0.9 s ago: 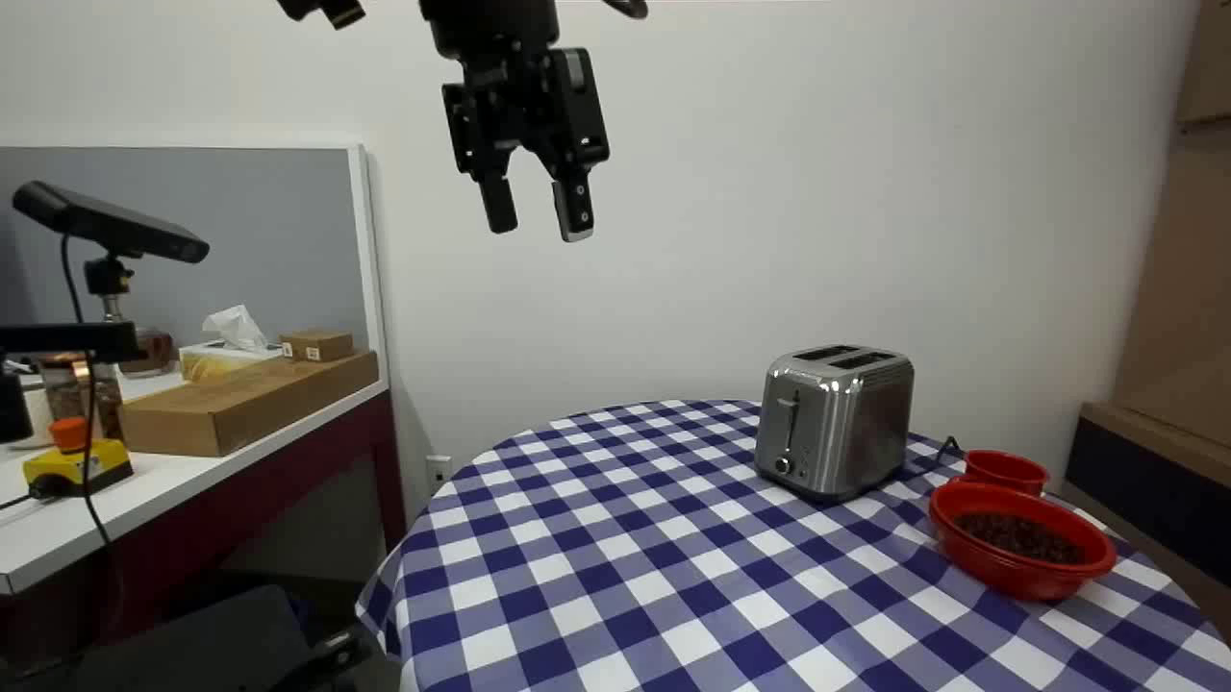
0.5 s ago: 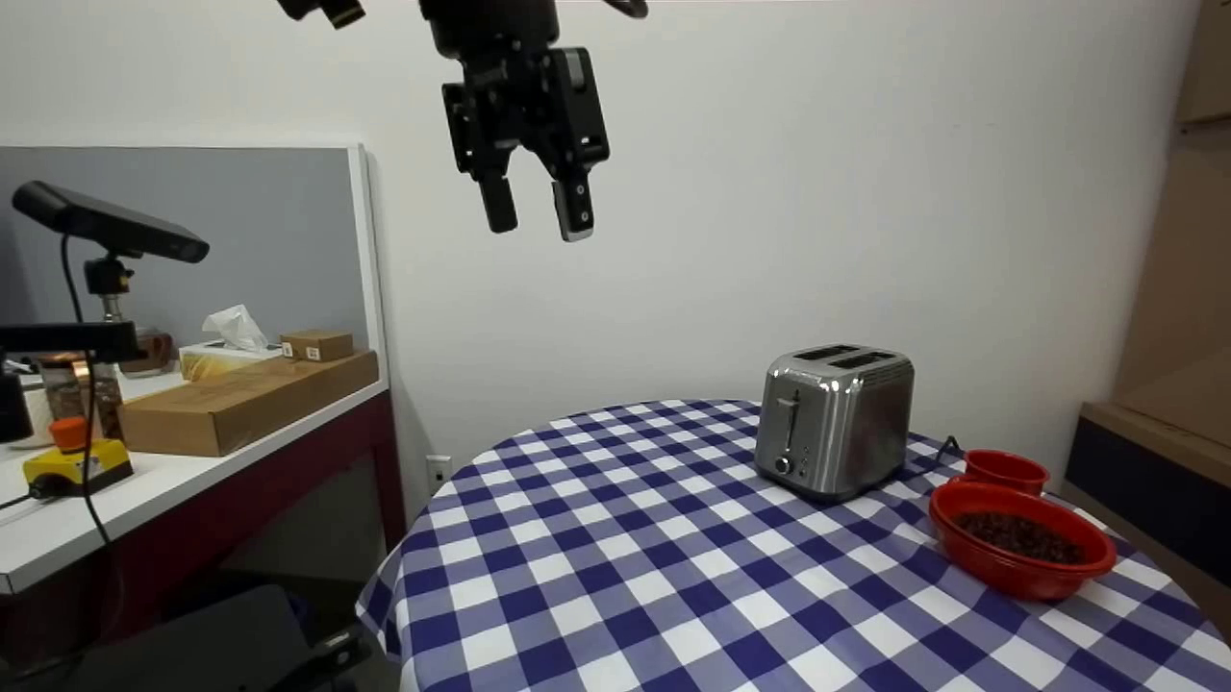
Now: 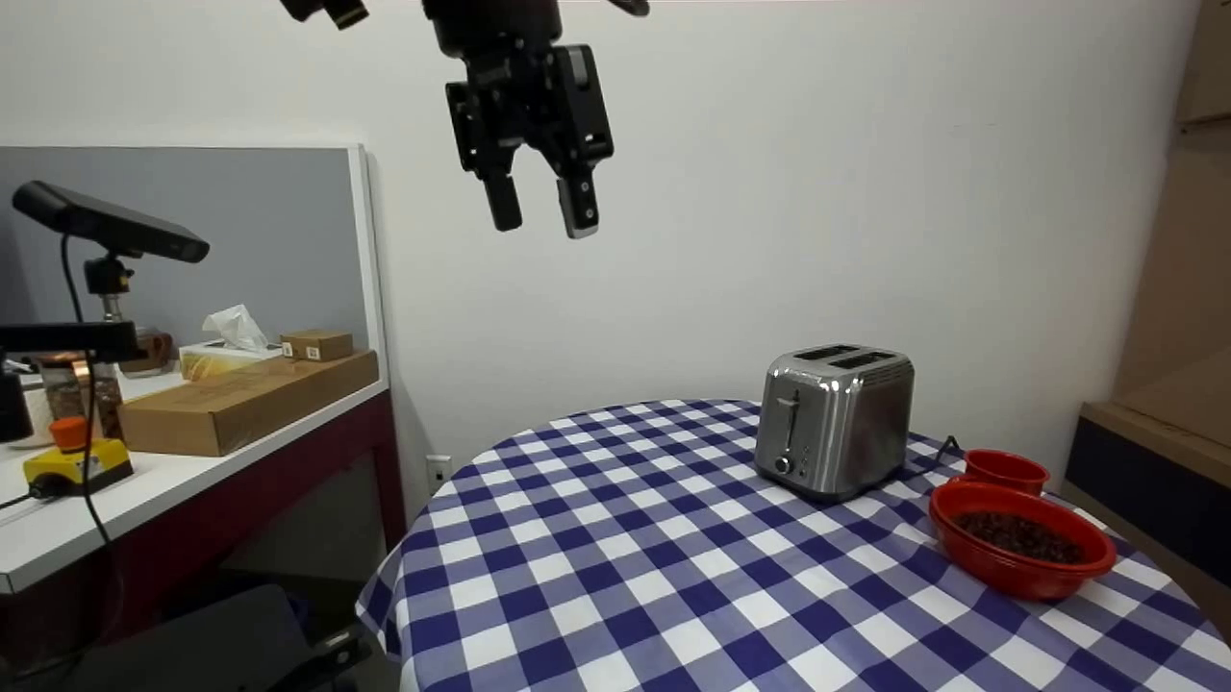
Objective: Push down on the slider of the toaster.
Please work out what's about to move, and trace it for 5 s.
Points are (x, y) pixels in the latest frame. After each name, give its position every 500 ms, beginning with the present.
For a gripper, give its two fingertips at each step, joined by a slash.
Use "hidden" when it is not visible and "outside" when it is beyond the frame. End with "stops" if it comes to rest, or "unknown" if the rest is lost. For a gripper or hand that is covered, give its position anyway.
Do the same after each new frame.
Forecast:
toaster slider lever: (785, 402) (785, 402) (785, 402) (785, 402) (785, 402) (785, 402) (785, 402) (785, 402) (785, 407) (785, 430) (785, 446)
gripper: (587, 238)/(519, 233) (772, 183)/(686, 201) (879, 268)/(789, 283) (889, 267)/(813, 286) (830, 324)/(769, 326) (812, 349)/(774, 344) (797, 365)/(791, 364) (788, 383)/(788, 383) (789, 402)/(789, 402) (787, 428)/(786, 428) (786, 441)/(785, 441)

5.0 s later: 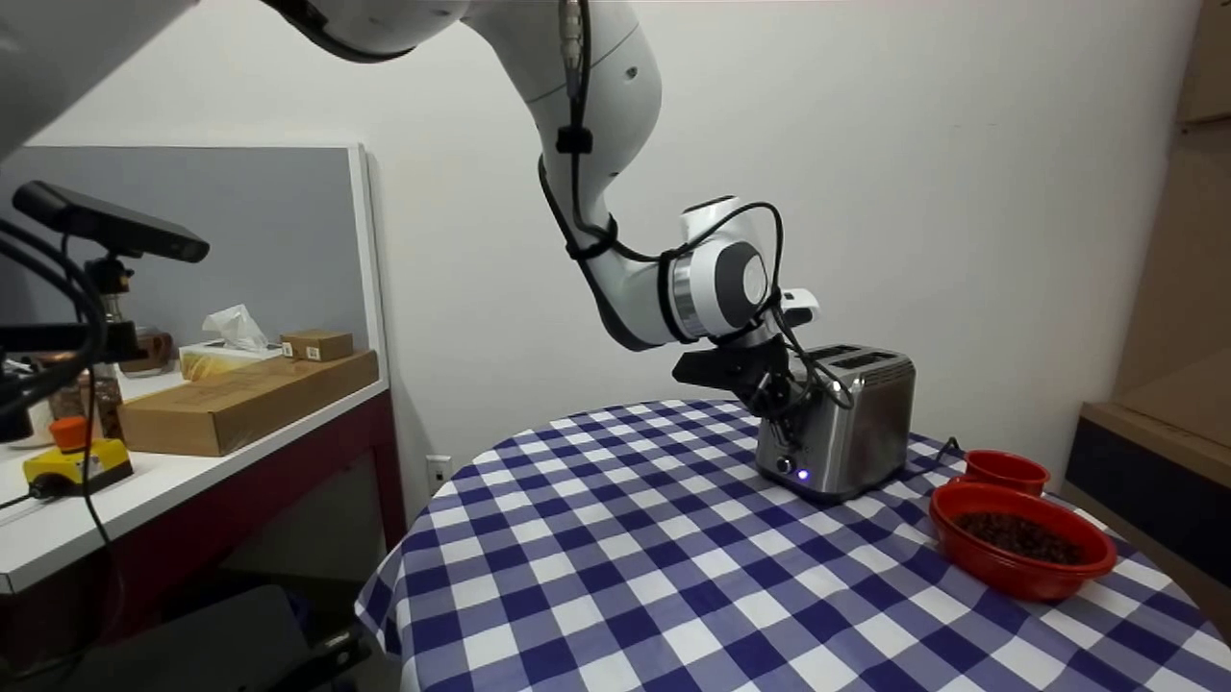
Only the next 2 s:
gripper: (786, 441)/(785, 441) (808, 444)/(790, 439) (840, 428)/(791, 416) (827, 399)/(771, 387) (773, 358)/(717, 347)

